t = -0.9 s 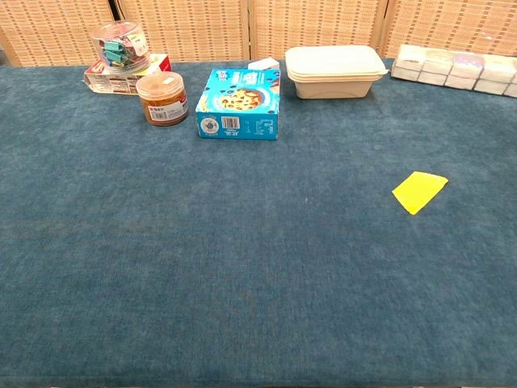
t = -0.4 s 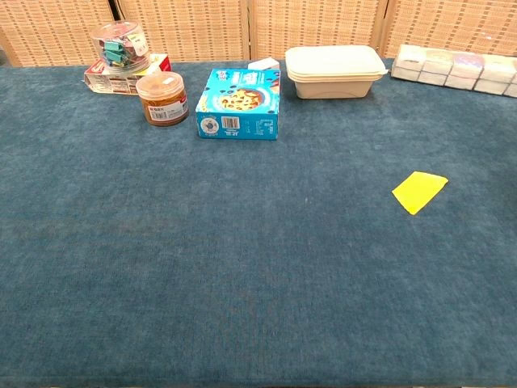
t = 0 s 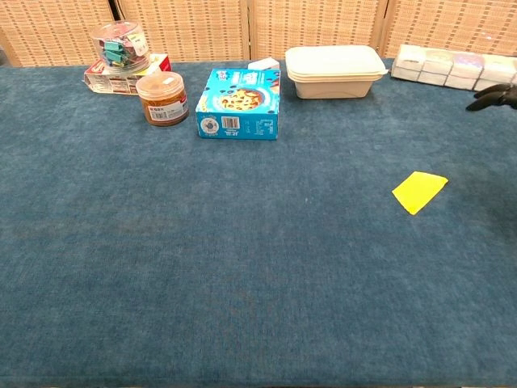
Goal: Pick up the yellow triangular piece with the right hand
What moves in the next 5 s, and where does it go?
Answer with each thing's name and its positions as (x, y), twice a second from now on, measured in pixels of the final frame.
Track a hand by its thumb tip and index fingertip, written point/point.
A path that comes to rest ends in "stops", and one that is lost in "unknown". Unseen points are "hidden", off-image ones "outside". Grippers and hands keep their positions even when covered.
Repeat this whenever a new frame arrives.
right robot hand: (515, 162)/(467, 109) (490, 185)/(463, 137) (462, 178)/(450, 147) (444, 177)/(440, 158) (444, 185)/(441, 168) (444, 187)/(443, 172) (437, 191)/(435, 178) (431, 193)/(428, 182) (432, 190)/(431, 181) stops

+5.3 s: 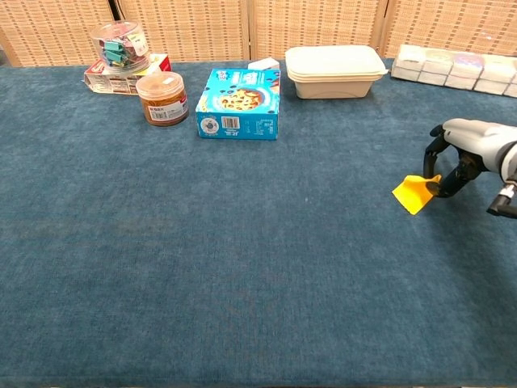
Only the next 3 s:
yellow triangular piece: (415, 192) (400, 195) (376, 199) (368, 176) (411, 78) hidden hidden
right robot hand: (428, 186)/(427, 179) (406, 203)/(405, 194) (385, 202)/(383, 194) (385, 173)/(381, 165) (436, 79)/(431, 63) outside outside

